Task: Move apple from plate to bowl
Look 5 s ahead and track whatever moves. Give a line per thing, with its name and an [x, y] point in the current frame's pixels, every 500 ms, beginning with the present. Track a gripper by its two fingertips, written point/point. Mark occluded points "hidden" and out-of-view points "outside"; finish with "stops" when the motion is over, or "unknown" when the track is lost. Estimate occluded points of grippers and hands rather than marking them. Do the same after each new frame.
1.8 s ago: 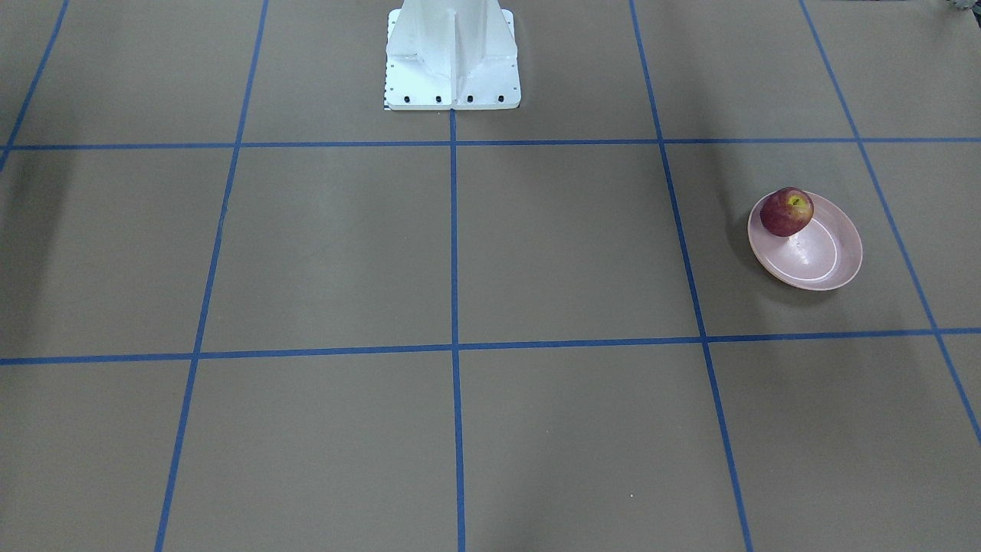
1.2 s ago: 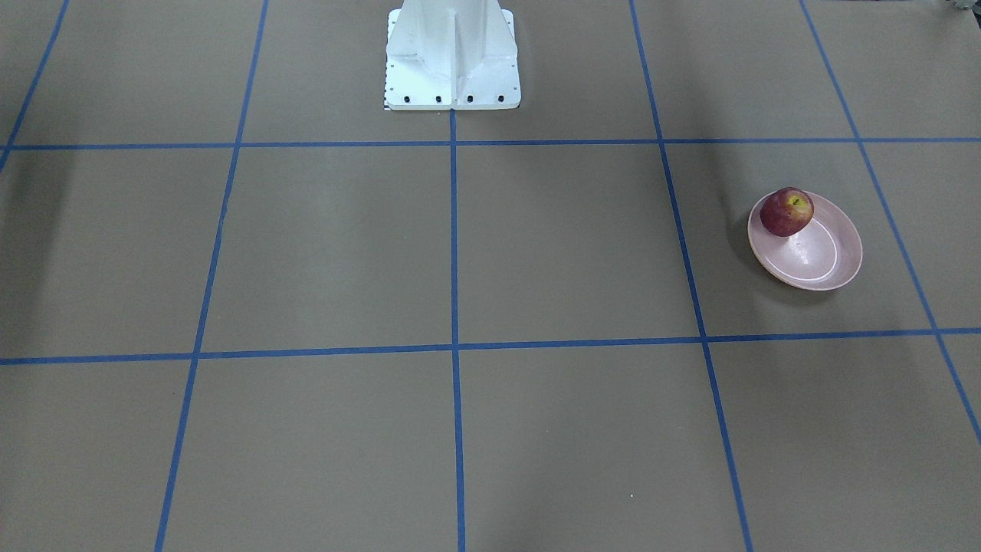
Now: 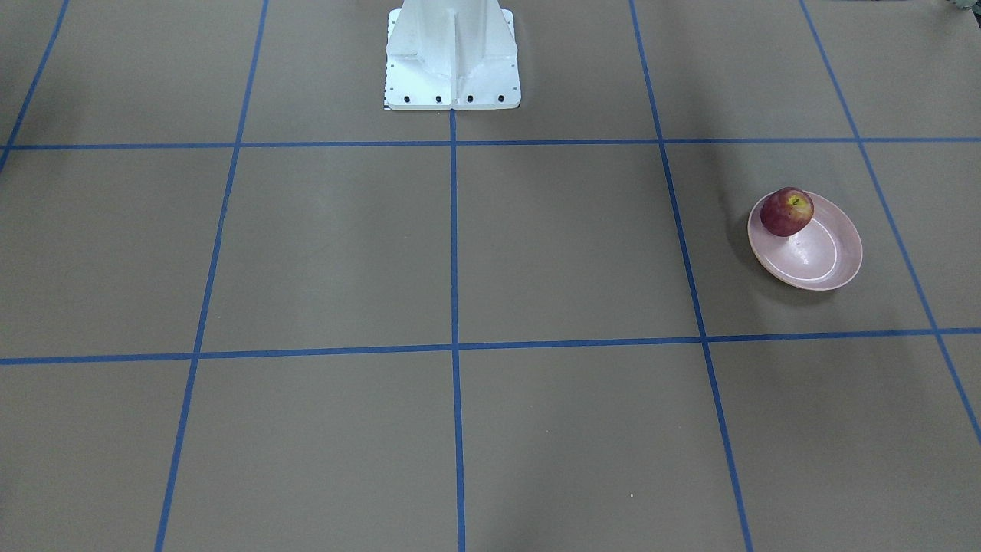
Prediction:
small pink bowl: hidden hidden hidden hidden hidden [13, 297] [176, 295] [340, 293] [447, 291] stops

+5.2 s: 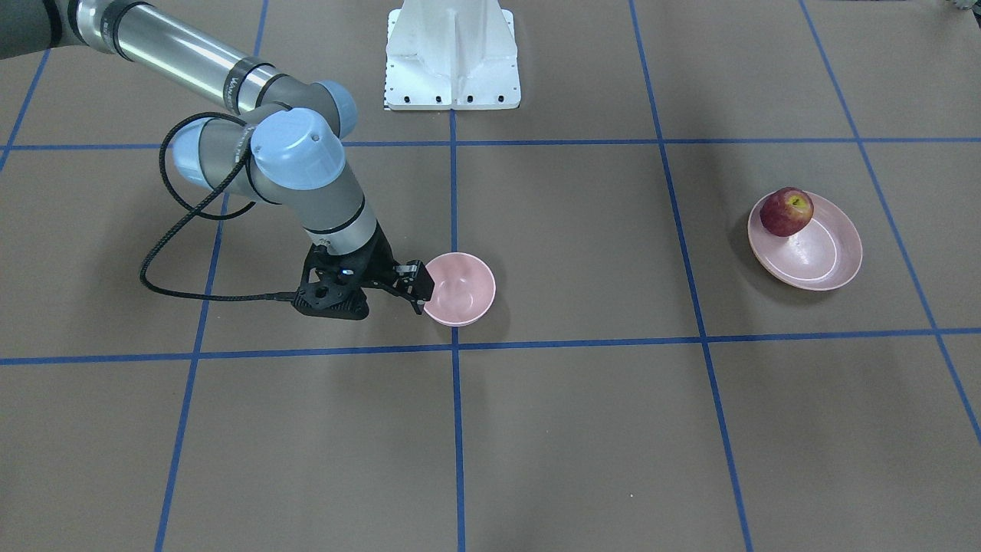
red apple: [786, 212] [786, 212] [786, 212] [786, 212] [786, 212] [786, 212] [786, 212] [785, 211] [778, 210] [771, 208] [749, 210]
left gripper: [429, 291]/[418, 311] [253, 335]/[205, 353] [92, 376]/[11, 391] outside outside outside outside outside outside outside outside
right gripper: outside outside outside [920, 221]/[976, 233] [869, 215]/[925, 227] [818, 210]/[872, 221] [776, 205]/[829, 216] [762, 205]/[814, 214] [755, 204]/[807, 213] [748, 202]/[799, 211] [726, 203]/[776, 213]

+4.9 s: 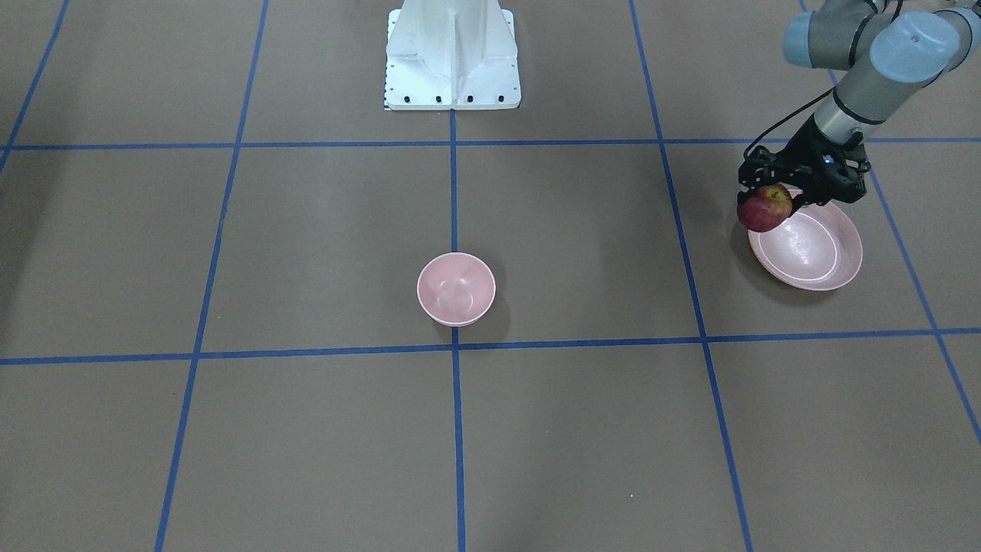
red apple: [765, 207] [667, 223] [569, 239] [480, 254] [455, 266] [454, 278] stops
right gripper: [742, 201]/[792, 210] [643, 217]/[693, 226] [544, 233]/[593, 242] [455, 253]/[505, 256] [430, 268]/[481, 268] [429, 279]/[480, 279] [427, 283]/[486, 283] [432, 284]/[494, 285] [452, 282]/[515, 286] [613, 264]/[678, 272] [775, 245]/[841, 258]

